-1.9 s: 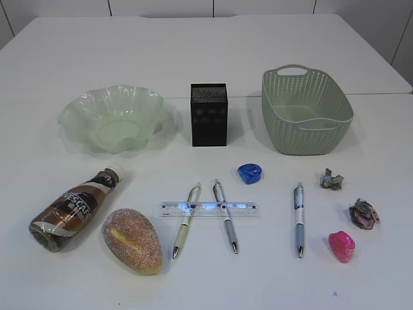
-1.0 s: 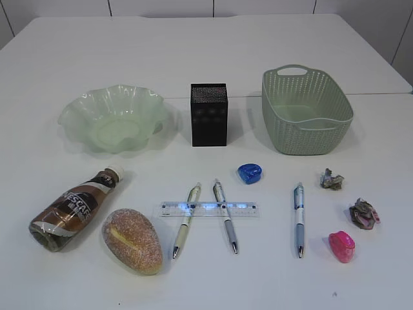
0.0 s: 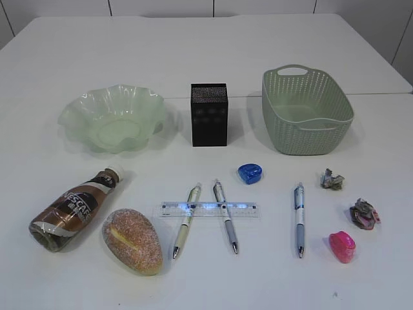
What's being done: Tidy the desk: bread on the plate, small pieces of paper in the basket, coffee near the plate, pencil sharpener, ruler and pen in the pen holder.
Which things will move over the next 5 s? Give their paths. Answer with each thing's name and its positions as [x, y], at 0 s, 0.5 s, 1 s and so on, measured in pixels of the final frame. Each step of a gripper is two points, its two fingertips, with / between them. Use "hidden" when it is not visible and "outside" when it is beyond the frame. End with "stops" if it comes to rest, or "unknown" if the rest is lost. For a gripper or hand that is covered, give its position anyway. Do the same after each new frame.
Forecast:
robot's left gripper: outside outside outside outside outside outside [30, 122]/[44, 114] [69, 152]/[85, 148] [135, 160]/[150, 151] [128, 200]/[145, 194] [7, 246]/[29, 247]

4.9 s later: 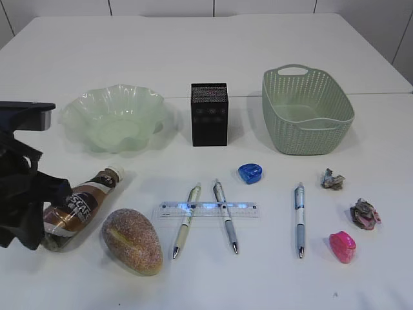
sugared bread roll: [132, 242] [132, 242] [132, 242] [132, 242] [132, 242] [132, 242] [131, 241] [130, 239] [129, 239] [130, 240] [118, 221]
robot's left gripper: [14, 244]/[36, 245] [1, 250]/[26, 245] [63, 241]/[84, 227] [118, 249]/[136, 234] [121, 243]/[151, 216] [114, 264]/[152, 234] [126, 280]/[163, 252] [121, 270]/[156, 244] [125, 273]/[158, 249] [135, 264]/[151, 252] [123, 250]/[140, 238]

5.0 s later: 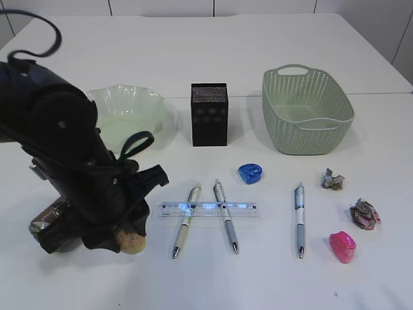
sugared bread roll: [118, 221] [104, 209] [97, 208] [88, 199] [62, 174] [44, 149] [68, 129] [93, 109] [105, 106] [111, 108] [113, 108]
robot's left gripper: [123, 250]/[140, 238] [94, 224]/[115, 219] [70, 229]/[83, 242] [65, 221]/[73, 238] [21, 179]/[33, 189] [25, 173]/[39, 177] [63, 119]/[76, 121] [90, 102]/[101, 104] [96, 121]/[107, 122] [105, 118]/[116, 119] [105, 116]/[119, 118]

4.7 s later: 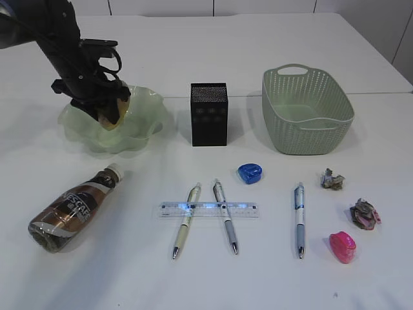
sugared bread roll: [113, 108] [112, 109] [117, 118] [121, 127] stops
robot's left gripper: [107, 116]/[117, 118] [104, 117]/[120, 119] [99, 121]/[122, 124] [84, 74]/[110, 77] [81, 24]/[109, 27] [95, 72]/[124, 78] [81, 104]/[110, 116] [13, 168]/[40, 187] outside outside outside

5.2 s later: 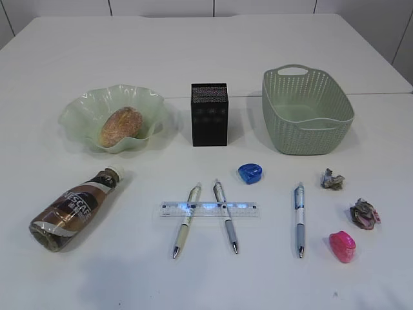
robot's right gripper: outside outside outside outside [407, 193]/outside [395, 212]/outside [377, 189]/[400, 182] [366, 212]/[393, 205] [356, 211]/[383, 208] [353, 204]/[379, 200] [357, 210]/[383, 205]

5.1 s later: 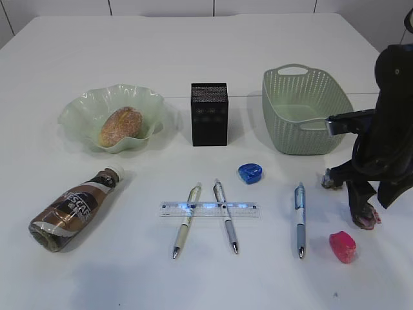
larger crumpled pinkish-grey paper ball: [365, 214] [365, 215] [367, 215] [370, 193] [373, 171] [376, 148] [359, 109] [343, 70] [326, 76] [315, 90] [310, 113]
robot's right gripper: [356, 212]/[382, 206] [354, 221]/[379, 215] [358, 222]/[379, 218] [365, 221]/[375, 219] [367, 203]/[376, 202] [376, 151]/[386, 150] [362, 113]/[372, 112] [345, 64]/[355, 63] [325, 82]/[333, 81] [316, 97]/[324, 96] [308, 96]/[328, 93]

